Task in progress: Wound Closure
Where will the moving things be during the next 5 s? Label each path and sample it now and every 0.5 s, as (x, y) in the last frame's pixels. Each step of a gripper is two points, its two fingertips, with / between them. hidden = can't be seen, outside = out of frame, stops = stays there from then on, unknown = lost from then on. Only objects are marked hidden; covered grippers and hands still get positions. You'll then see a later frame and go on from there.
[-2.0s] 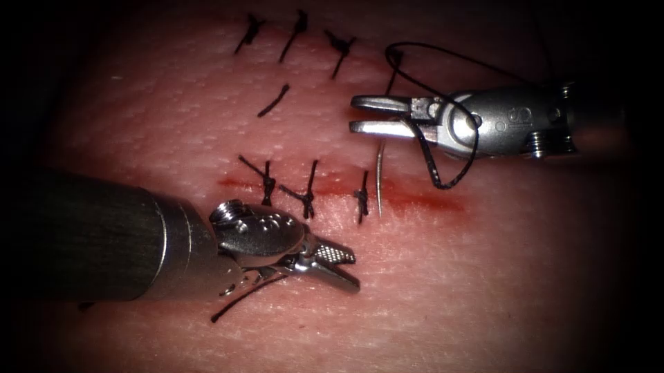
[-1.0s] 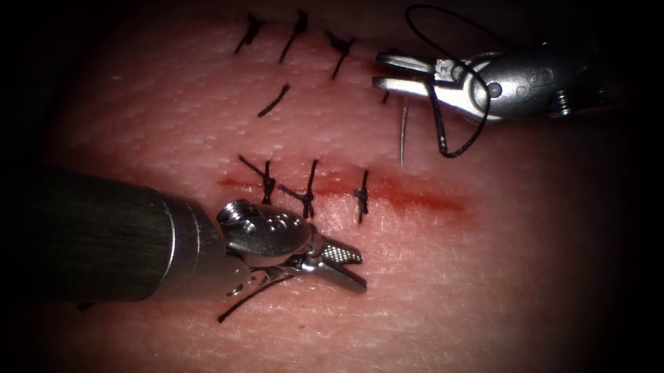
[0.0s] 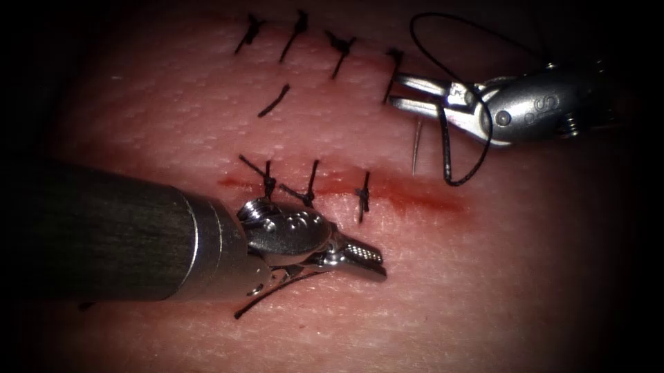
curved suture needle: (432, 138) (422, 167) (421, 191) (407, 219) (406, 239) (393, 237) (395, 230) (421, 212) (429, 190) (432, 175) (425, 178)
black suture thread: (471, 75) (465, 91) (467, 104) (460, 122) (460, 133) (451, 128) (454, 121) (470, 110) (477, 98) (482, 87) (476, 87)
left gripper: (381, 257)/(386, 276) (380, 256)/(386, 274) (379, 254)/(384, 271) (380, 253)/(385, 270) (383, 253)/(387, 269) (393, 251)/(397, 264) (396, 254)/(399, 268) (415, 235)/(420, 256) (417, 245)/(423, 263) (417, 251)/(422, 269) (413, 251)/(418, 271)
right gripper: (395, 78)/(390, 100) (390, 107)/(385, 130) (397, 130)/(391, 153) (386, 162)/(377, 185) (390, 184)/(380, 205) (373, 195)/(365, 217) (376, 197)/(366, 217) (395, 164)/(391, 185) (403, 135)/(399, 157) (406, 116)/(403, 139) (401, 121)/(397, 143)

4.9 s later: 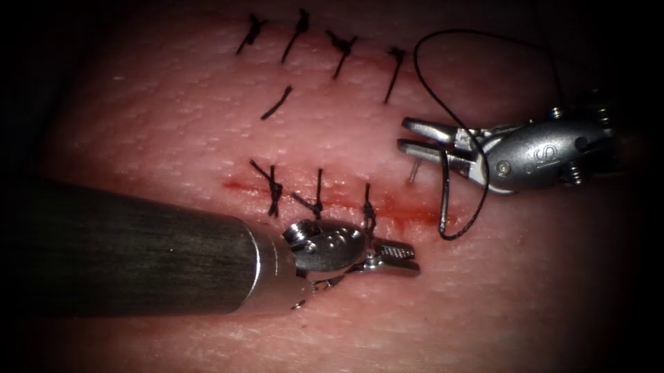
curved suture needle: (426, 179) (420, 172) (418, 162) (409, 168) (400, 182) (393, 202) (391, 215) (391, 216) (393, 200) (396, 183) (395, 188)
black suture thread: (477, 90) (472, 75) (468, 58) (461, 53) (453, 52) (446, 56) (444, 61) (443, 61) (444, 55) (446, 48) (445, 48)
left gripper: (414, 251)/(419, 270) (410, 253)/(415, 271) (410, 255)/(414, 271) (400, 257)/(402, 269) (392, 259)/(395, 270) stops
right gripper: (403, 122)/(398, 144) (394, 118)/(389, 138) (384, 106)/(381, 124) (380, 112)/(376, 130) (372, 126)/(368, 144) (362, 149)/(358, 166) (356, 166)/(351, 182) (357, 166)/(352, 181) (368, 138)/(364, 153) (379, 111)/(375, 125) (382, 111)/(378, 124)

